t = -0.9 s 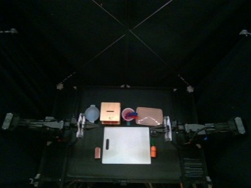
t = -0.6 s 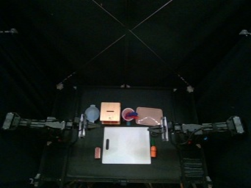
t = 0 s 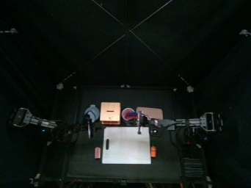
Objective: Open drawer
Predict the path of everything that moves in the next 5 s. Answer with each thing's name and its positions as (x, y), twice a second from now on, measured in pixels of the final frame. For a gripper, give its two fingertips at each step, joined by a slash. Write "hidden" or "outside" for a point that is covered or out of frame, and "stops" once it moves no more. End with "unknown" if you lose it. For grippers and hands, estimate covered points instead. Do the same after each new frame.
wooden drawer with red front: (111, 116) (111, 116) (111, 116) (111, 116) (111, 116) (111, 116) (111, 116) (111, 116) (111, 118) (111, 120) (111, 122)
left gripper: (105, 127)/(105, 128) (106, 128)/(106, 129) (109, 128)/(109, 129) (109, 127)/(109, 129) (110, 126)/(110, 127) (109, 124)/(110, 127) (111, 124)/(113, 126) (111, 124)/(112, 125) (112, 126)/(113, 127) (112, 128)/(113, 129) (113, 131)/(113, 132)
right gripper: (125, 122)/(125, 121) (112, 117)/(112, 116) (108, 112)/(108, 112) stops

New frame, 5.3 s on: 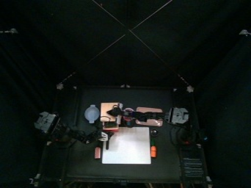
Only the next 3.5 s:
left gripper: (113, 133)/(114, 133) (113, 135)/(114, 136) (114, 138)/(115, 140) (112, 141)/(113, 142) (108, 139)/(108, 141) (105, 137)/(105, 138) (104, 133)/(104, 134) (103, 131)/(103, 132)
right gripper: (106, 113)/(106, 112) (106, 113)/(106, 112) (106, 113)/(106, 112) (106, 113)/(106, 112) (105, 113)/(105, 112) (108, 116)/(108, 114) (114, 122)/(114, 121) (117, 126)/(117, 125)

